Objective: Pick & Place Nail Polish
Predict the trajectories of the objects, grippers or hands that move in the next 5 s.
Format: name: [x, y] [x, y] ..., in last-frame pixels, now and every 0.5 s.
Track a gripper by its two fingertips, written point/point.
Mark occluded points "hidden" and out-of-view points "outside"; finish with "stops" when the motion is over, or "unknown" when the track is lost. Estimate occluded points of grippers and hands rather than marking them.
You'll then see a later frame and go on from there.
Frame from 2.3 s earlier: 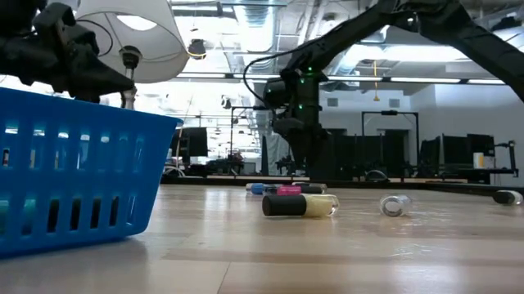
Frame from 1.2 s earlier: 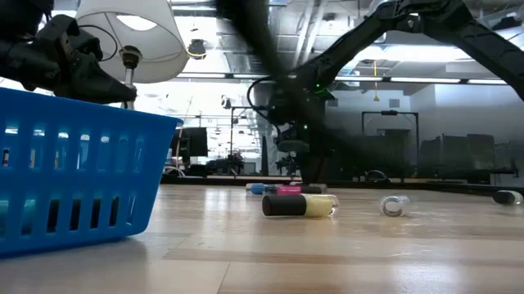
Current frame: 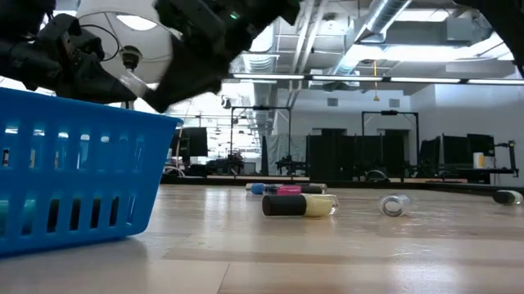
nail polish bottle with silver cap: [141, 89] [53, 57] [37, 61] hidden hidden hidden hidden hidden hidden hidden hidden
robot's left gripper: [140, 95]/[140, 95] [141, 96]/[141, 96] [138, 62]/[138, 62] [138, 63]/[138, 63] [140, 71]/[140, 71] [138, 58]/[138, 58] [138, 57]/[138, 57] [125, 36]/[125, 36] [123, 34]/[123, 34] [126, 38]/[126, 38] [132, 62]/[132, 62]
robot's right gripper: [147, 103]/[149, 105] [65, 62]/[68, 66] [53, 93]/[62, 101] [64, 100]/[78, 113] [128, 7]/[145, 35] [232, 60]/[240, 70] [279, 136]/[287, 137] [300, 155]/[307, 156] [303, 178]/[310, 177] [298, 177]/[305, 176] [297, 176]/[304, 176]

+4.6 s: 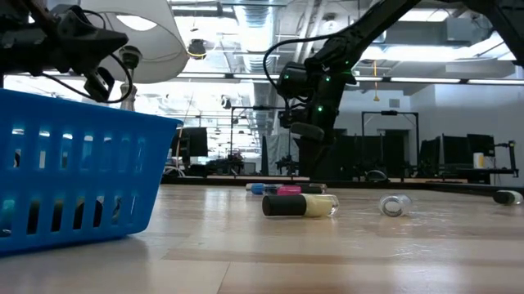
brownish nude nail polish bottle: [310, 188] [310, 188] [317, 188] [320, 188] [320, 188] [321, 188] [324, 189] [326, 189] [321, 181] [264, 121] [153, 84]
robot's left gripper: [127, 38]/[127, 38] [132, 62]/[132, 62] stops
robot's right gripper: [299, 177]/[306, 176] [297, 176]/[304, 176] [301, 196]/[308, 194] [315, 152]/[330, 155] [316, 162]/[338, 164] [316, 169]/[339, 172] [311, 186]/[335, 192] [320, 199]/[335, 201] [321, 194]/[325, 194] [247, 121]/[251, 124] [131, 75]/[136, 81]

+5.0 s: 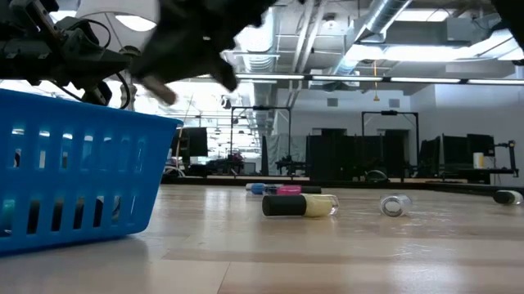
brownish nude nail polish bottle: [153, 84] [99, 122] [67, 145] hidden hidden hidden hidden hidden hidden hidden hidden
blue nail polish bottle: [264, 189] [264, 189] [264, 189] [264, 189] [264, 189] [264, 189] [264, 189] [264, 189] [244, 158] [217, 117] hidden
robot's right gripper: [131, 75]/[136, 81] [34, 76]/[43, 83] [56, 28]/[102, 75] [220, 69]/[230, 81] [247, 139]/[251, 140] [250, 174]/[254, 173] [253, 199]/[256, 195] [255, 199]/[256, 197] [252, 192]/[254, 191] [182, 89]/[185, 94] outside

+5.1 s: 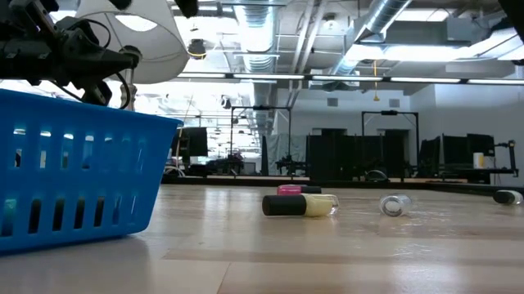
pale lilac nail polish bottle with black cap: [293, 188] [293, 188] [293, 188] [293, 188] [293, 188] [293, 188] [293, 188] [283, 188] [276, 189] stops
robot's right gripper: outside outside/[1, 44] outside/[1, 76] outside/[74, 25] [243, 4]/[248, 19] [291, 100]/[285, 101] [291, 147]/[279, 144] [303, 200]/[286, 194] [294, 181]/[283, 179] [256, 140]/[276, 149] [256, 193]/[280, 196]

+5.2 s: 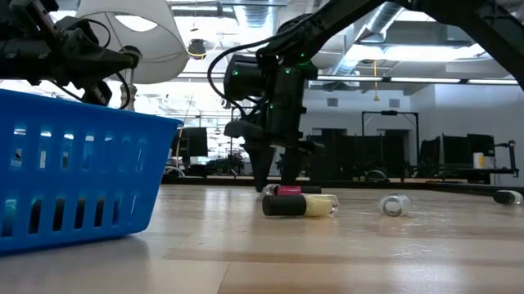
pale lilac nail polish bottle with black cap: [278, 189] [278, 188] [273, 180] [209, 103] [160, 69] [134, 70] [107, 71] [74, 97] [36, 140] [29, 149] [29, 149]
robot's right gripper: [256, 194]/[278, 197] [262, 195]/[272, 196] [259, 183]/[267, 184] [192, 94]/[200, 101] outside/[111, 15] [70, 10]/[83, 26] [84, 43]/[95, 57] [80, 37]/[94, 55] [134, 0]/[152, 35] [269, 76]/[268, 83] [291, 162]/[284, 162]

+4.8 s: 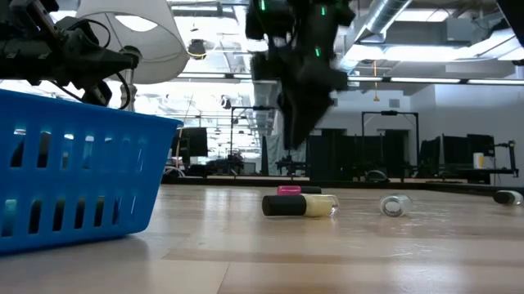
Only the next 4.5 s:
pink nail polish bottle with black cap: [299, 191] [299, 191] [299, 191] [299, 191] [299, 191] [248, 132] [192, 69] hidden hidden [43, 145]
robot's right gripper: [290, 149]/[284, 150] [286, 170]/[277, 170] [287, 188]/[279, 187] [291, 211]/[282, 208] [291, 213]/[286, 211] [275, 197]/[273, 197] [166, 44]/[168, 51] outside outside [16, 126]/[30, 133]

